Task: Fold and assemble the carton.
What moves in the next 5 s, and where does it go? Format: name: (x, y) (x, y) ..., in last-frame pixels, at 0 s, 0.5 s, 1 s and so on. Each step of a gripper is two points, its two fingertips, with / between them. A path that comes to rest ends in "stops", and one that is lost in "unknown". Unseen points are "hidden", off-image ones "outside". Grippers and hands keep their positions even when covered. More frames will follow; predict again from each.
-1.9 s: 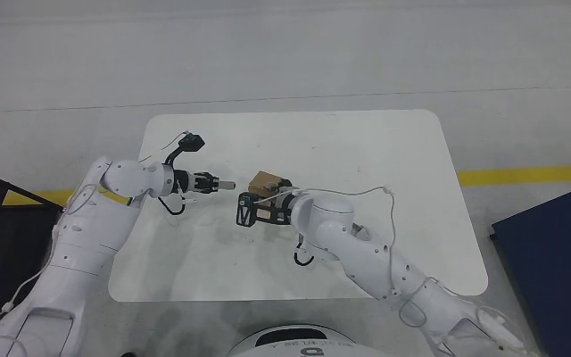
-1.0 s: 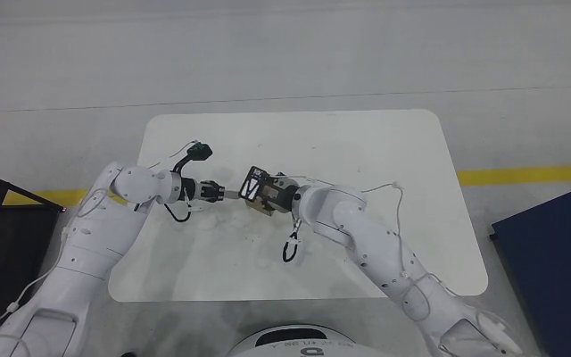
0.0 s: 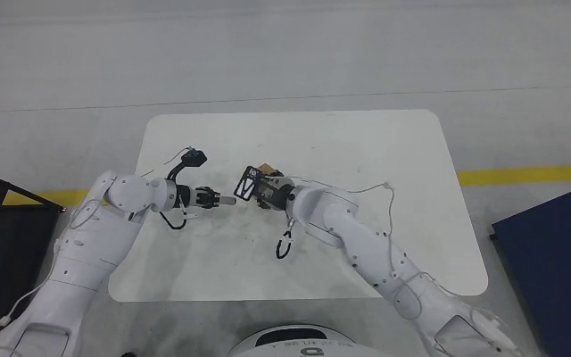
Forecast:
brown cardboard carton: (267, 186) (266, 186) (266, 186) (263, 188) (254, 196) (250, 201) (250, 201) (254, 201) stops
robot's left gripper: (209, 197)/(237, 202) (210, 196)/(237, 200) (210, 196)/(237, 200) (210, 196)/(237, 200) (210, 196)/(237, 200) (201, 196)/(231, 199) (211, 202)/(229, 200) (214, 194)/(235, 189) (224, 194)/(241, 192) (219, 197)/(233, 192) (226, 200)/(244, 197)
robot's right gripper: (246, 194)/(258, 170) (241, 195)/(280, 156) (279, 173)/(315, 167) (265, 168)/(285, 162) (254, 195)/(268, 184) (262, 191)/(288, 181) (256, 191)/(279, 183) (256, 190)/(278, 184) stops

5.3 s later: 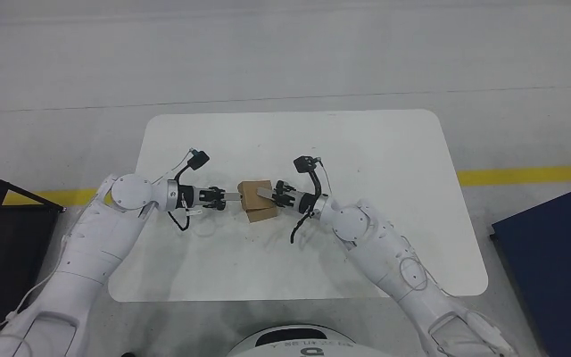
brown cardboard carton: (259, 201) (260, 201) (261, 201) (260, 201) (263, 200) (261, 200) (257, 199) (251, 199) (244, 198) (238, 197) (238, 197)

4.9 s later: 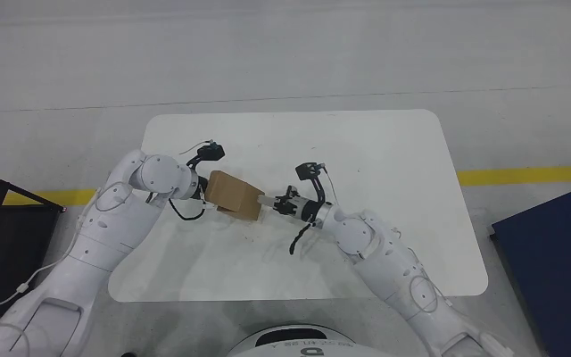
brown cardboard carton: (237, 197) (240, 197) (241, 198) (243, 198) (243, 198) (237, 197) (231, 195) (243, 198) (254, 200) stops
robot's left gripper: (234, 198)/(235, 198) (237, 198)/(238, 198) (238, 199)/(238, 199) (238, 199)/(238, 199) (239, 197)/(239, 197) (225, 194)/(250, 194) (211, 197)/(231, 194) (235, 200)/(246, 195) (219, 190)/(231, 184) (230, 182)/(241, 183) (232, 184)/(242, 186)
robot's right gripper: (258, 199)/(284, 192) (255, 194)/(282, 183) (241, 199)/(275, 181) (247, 200)/(282, 184) (251, 197)/(285, 184) (255, 192)/(285, 182) (250, 194)/(281, 183) (253, 190)/(283, 180) (255, 196)/(284, 187) (256, 204)/(285, 197) (256, 205)/(281, 200)

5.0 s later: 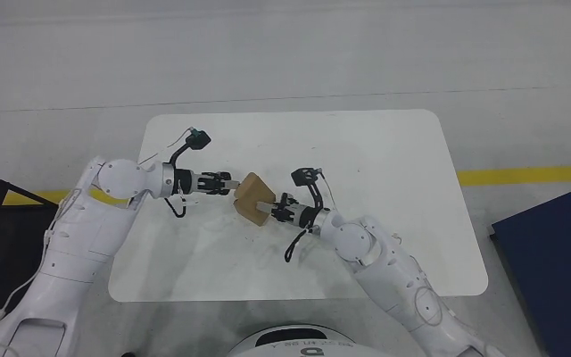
robot's left gripper: (232, 184)/(242, 186) (231, 182)/(240, 186) (233, 181)/(241, 183) (239, 185)/(245, 188) (244, 190)/(248, 191) (223, 183)/(237, 184) (216, 173)/(250, 200) (236, 181)/(258, 196) (244, 187)/(256, 195) (255, 191)/(256, 192) (258, 193)/(260, 194)

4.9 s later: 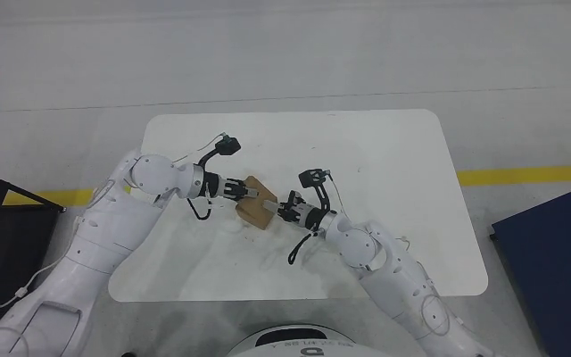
robot's left gripper: (259, 194)/(260, 195) (227, 182)/(246, 183) (216, 195)/(242, 198) (218, 188)/(238, 191) (224, 180)/(238, 182) (231, 189)/(244, 192) (231, 192)/(243, 193) (229, 192)/(241, 194) (232, 195)/(244, 197) stops
robot's right gripper: (262, 204)/(288, 197) (262, 206)/(286, 198) (261, 207)/(284, 199) (261, 208)/(284, 200) (261, 205)/(285, 198) (258, 204)/(281, 196) (256, 204)/(278, 197) stops

